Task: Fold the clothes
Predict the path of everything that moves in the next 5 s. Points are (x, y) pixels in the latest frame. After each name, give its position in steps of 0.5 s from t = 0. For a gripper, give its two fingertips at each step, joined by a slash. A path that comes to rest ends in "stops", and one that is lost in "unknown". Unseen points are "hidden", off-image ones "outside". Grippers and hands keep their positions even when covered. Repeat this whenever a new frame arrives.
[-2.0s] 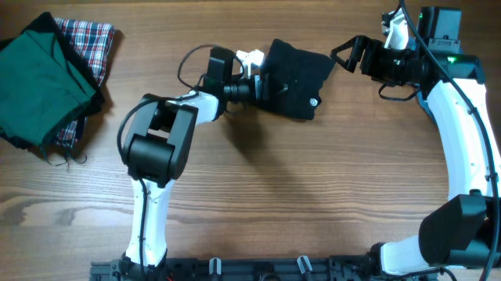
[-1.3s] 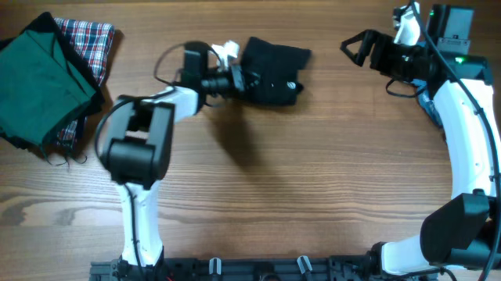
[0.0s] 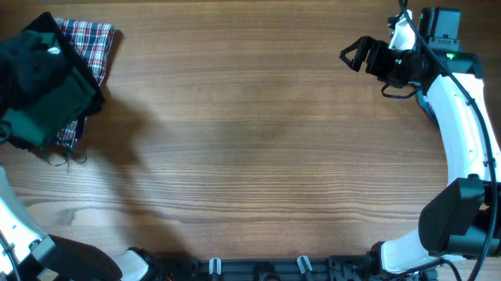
folded black shirt with white logo: (30, 66) (13, 59) (13, 56) (14, 49) (25, 69) (28, 78) stops
robot's left gripper: (10, 72)/(11, 70) outside outside (12, 48)/(13, 47) (17, 87)/(20, 79) (1, 108)/(6, 88) outside (37, 31)/(37, 31) (37, 38)/(37, 38) (33, 67)/(33, 67) (26, 61)/(26, 61)

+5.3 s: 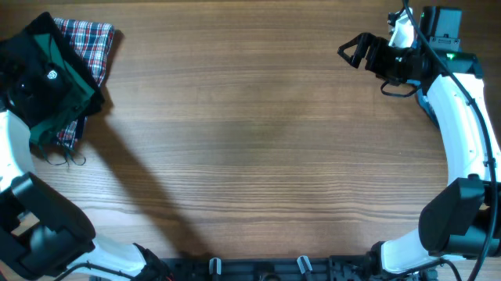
robot's left gripper: outside (7, 87)/(7, 87) (8, 92)/(8, 92) (19, 62)/(22, 58) (19, 70)/(23, 66) (3, 65)/(17, 48) (30, 61)/(58, 34) (94, 67)/(124, 45) (151, 71)/(186, 63) (162, 77)/(196, 69) (162, 77)/(196, 69)
robot's right gripper: (340, 51)/(368, 64) (340, 51)/(367, 64) (340, 51)/(367, 64) (340, 51)/(366, 63) (340, 51)/(366, 63) (340, 48)/(367, 60) (341, 41)/(368, 52) (344, 41)/(371, 52) (370, 49)/(400, 64) (384, 52)/(418, 68) (385, 52)/(420, 68)

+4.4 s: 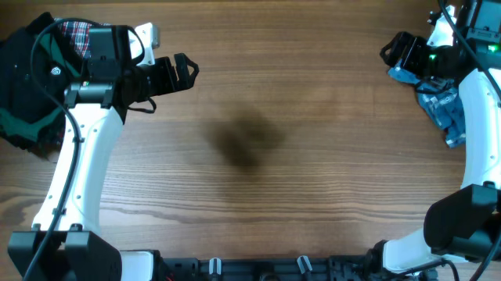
robot's left gripper: (162, 77)/(196, 69) (162, 77)/(196, 69) (157, 77)/(192, 69) (136, 88)/(176, 80) (86, 84)/(138, 81) (114, 118)/(161, 124) (133, 136)/(175, 143) (136, 146)/(174, 148) (133, 150)/(170, 148) stops

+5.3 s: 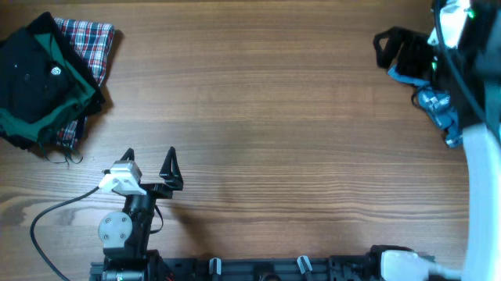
robot's right gripper: (377, 40)/(420, 48) (369, 79)/(419, 69) (346, 138)/(387, 127) (343, 145)/(383, 134) (342, 151)/(381, 140) stops

